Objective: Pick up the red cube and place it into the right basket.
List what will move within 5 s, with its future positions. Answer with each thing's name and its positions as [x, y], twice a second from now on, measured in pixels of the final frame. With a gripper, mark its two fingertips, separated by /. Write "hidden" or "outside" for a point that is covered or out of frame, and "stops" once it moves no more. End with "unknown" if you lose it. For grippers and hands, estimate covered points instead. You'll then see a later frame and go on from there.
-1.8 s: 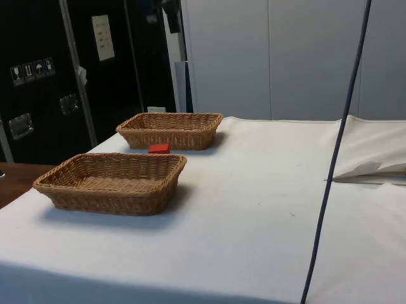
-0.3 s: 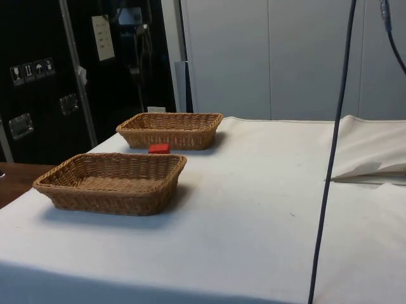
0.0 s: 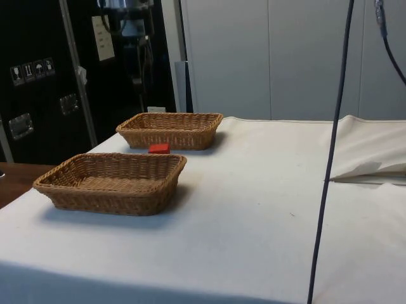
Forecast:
black robot gripper: [138, 93]/[147, 87] [142, 108]/[150, 101] [146, 123]/[152, 115] [151, 132]/[155, 124] [154, 138]/[158, 129] [158, 145]/[160, 136] [159, 150]/[161, 142] [159, 155]/[161, 148] [160, 158]/[162, 152] stops

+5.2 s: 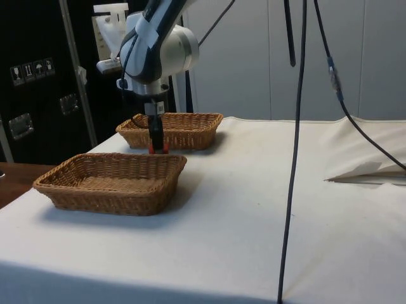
red cube: [159, 154] [155, 137] [150, 122] [150, 116] [158, 117] [165, 116] [173, 114] [179, 117] [182, 120] [182, 126] [180, 130]
black robot gripper: [159, 158]/[160, 152] [154, 141]/[156, 136] [149, 126]/[152, 121] [148, 119]/[153, 114] [155, 119]/[161, 115] [162, 118]/[169, 114] [169, 116]/[176, 112] [175, 120]/[183, 116] [177, 123]/[185, 119] [177, 129]/[186, 125] [175, 127]/[189, 121]

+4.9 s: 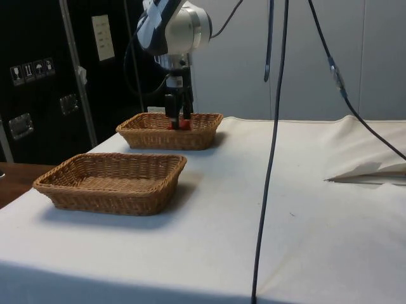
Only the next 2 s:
black robot gripper: [175, 129]/[188, 123] [174, 119]/[189, 113] [167, 105]/[185, 99] [155, 103]/[173, 97] [143, 106]/[162, 100]

